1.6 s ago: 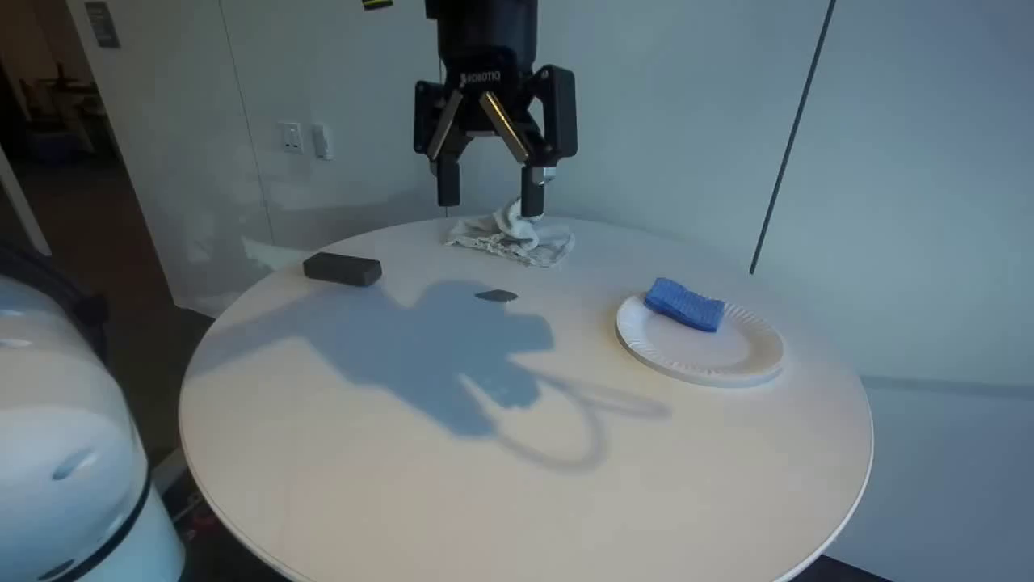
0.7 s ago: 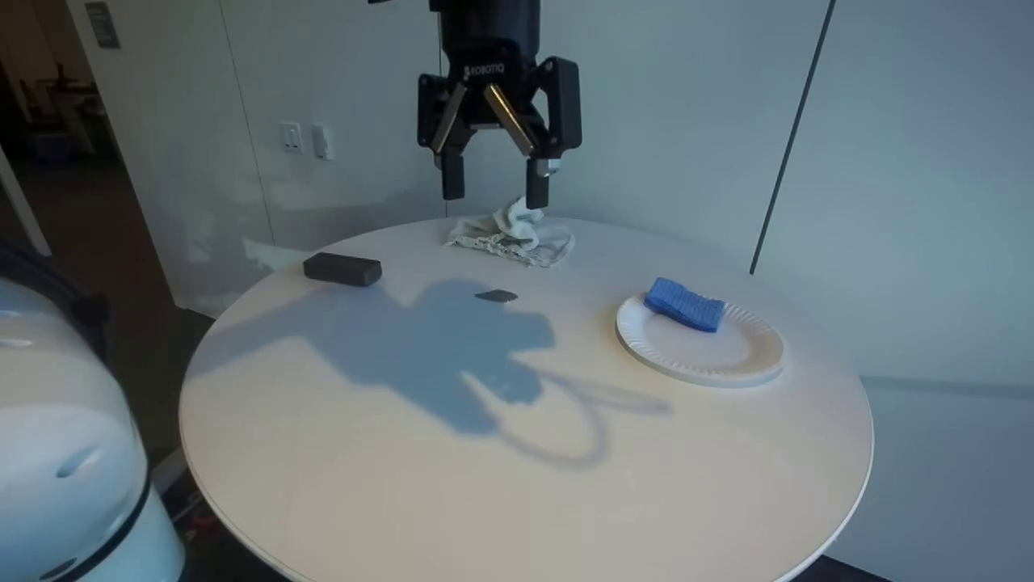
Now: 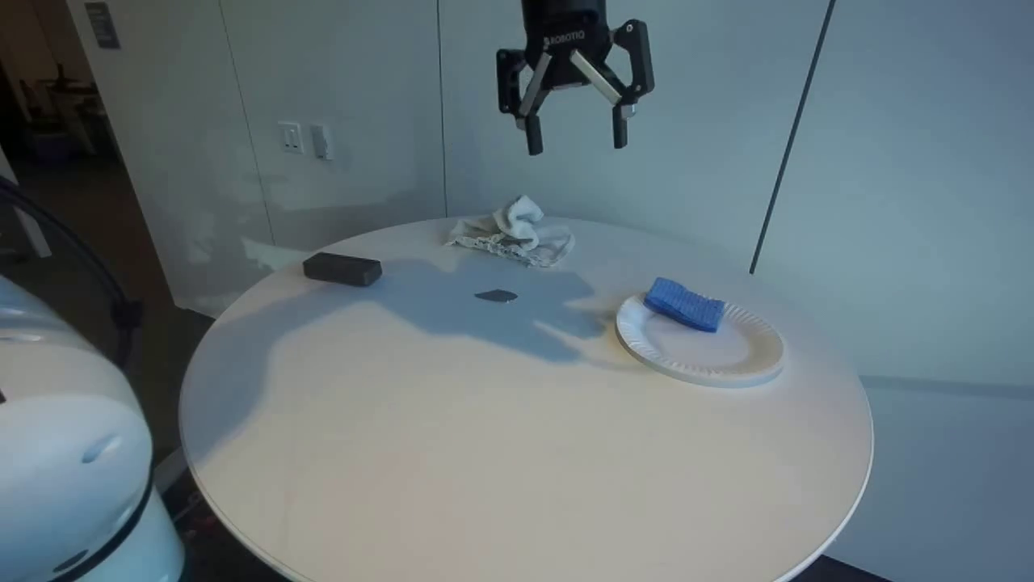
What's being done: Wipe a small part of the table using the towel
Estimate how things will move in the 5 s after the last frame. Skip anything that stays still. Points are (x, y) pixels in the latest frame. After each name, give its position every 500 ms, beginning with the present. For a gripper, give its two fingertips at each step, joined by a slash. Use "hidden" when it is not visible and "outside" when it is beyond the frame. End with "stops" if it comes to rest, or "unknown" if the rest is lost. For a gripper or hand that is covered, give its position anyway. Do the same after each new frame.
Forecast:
white towel: (512, 236) (512, 236) (512, 236) (512, 236) (512, 236) (519, 241) (550, 244) (538, 250) (519, 256) (500, 263) (535, 263)
gripper: (621, 148)/(542, 156) (634, 115)/(566, 128) (583, 133)/(531, 137) (552, 165)/(509, 165) (541, 204)/(503, 201) (551, 246)/(521, 244) (575, 240)/(565, 240) (577, 211)/(569, 210) (548, 203)/(540, 200) (494, 247)/(486, 243) (509, 275)/(502, 272)

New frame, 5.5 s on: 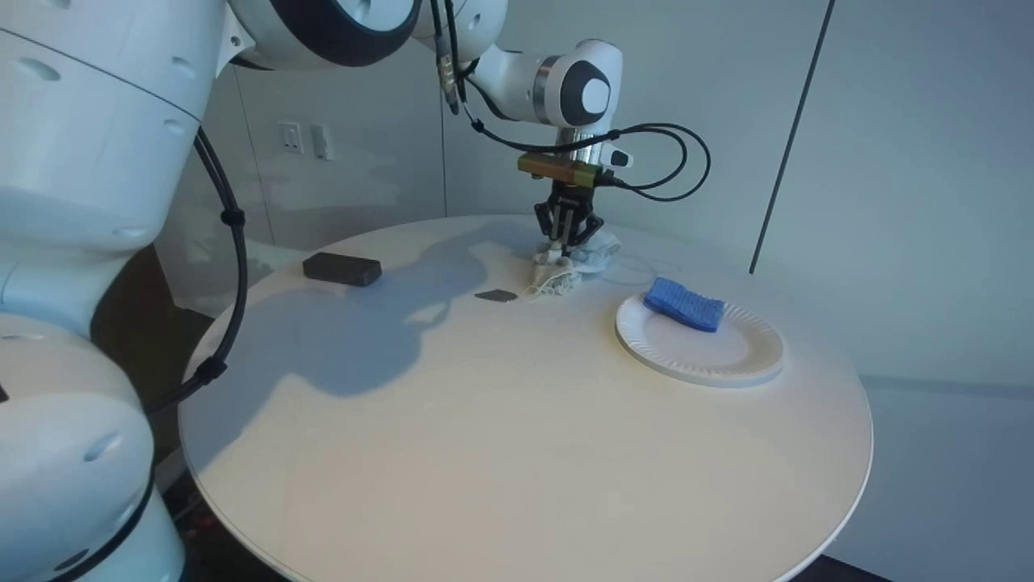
white towel: (570, 262) (544, 265) (490, 276) (454, 292) (537, 305) (549, 277) (515, 267) (478, 285) (476, 298) (528, 303) (527, 288)
white paper plate: (701, 339) (701, 339) (701, 339) (701, 339) (701, 339) (719, 339) stops
blue sponge: (685, 304) (685, 304) (685, 304) (685, 304) (685, 304) (704, 305) stops
gripper: (563, 264)/(556, 262) (532, 266)/(526, 264) (472, 279)/(468, 276) (425, 292)/(424, 289) (518, 305)/(517, 302) (534, 261)/(530, 258) (500, 266)/(496, 263) (463, 279)/(459, 275) (413, 312)/(410, 308) (490, 312)/(487, 309) (522, 272)/(517, 270)

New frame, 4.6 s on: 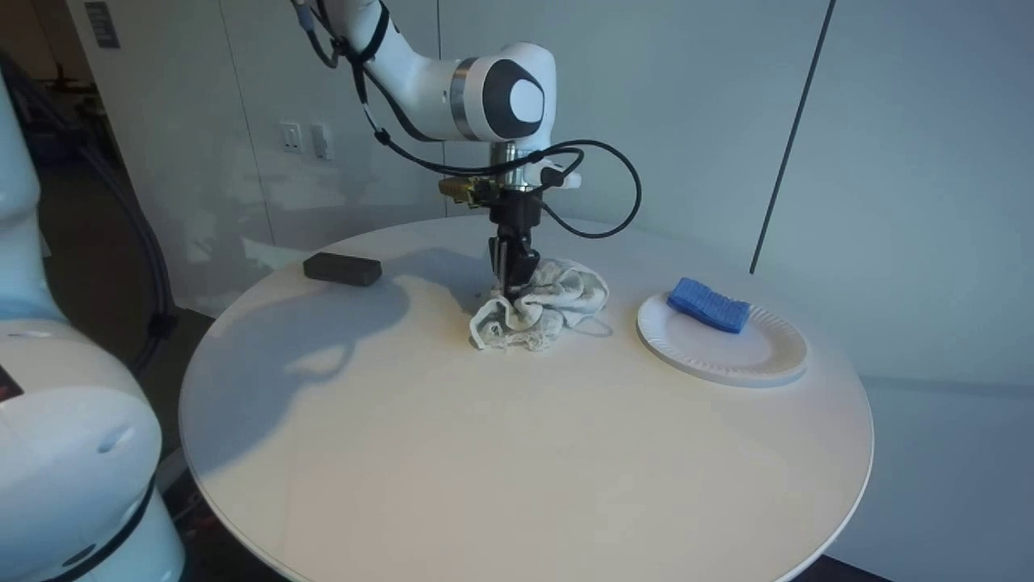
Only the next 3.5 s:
white towel: (538, 304) (524, 284) (499, 281) (465, 297) (510, 216) (554, 135) (551, 107) (537, 218)
gripper: (509, 308)/(505, 305) (513, 269)/(507, 267) (473, 284)/(469, 280) (427, 307)/(424, 304) (485, 269)/(480, 268) (543, 111)/(537, 113) (558, 69)/(550, 72) (551, 114)/(532, 115)

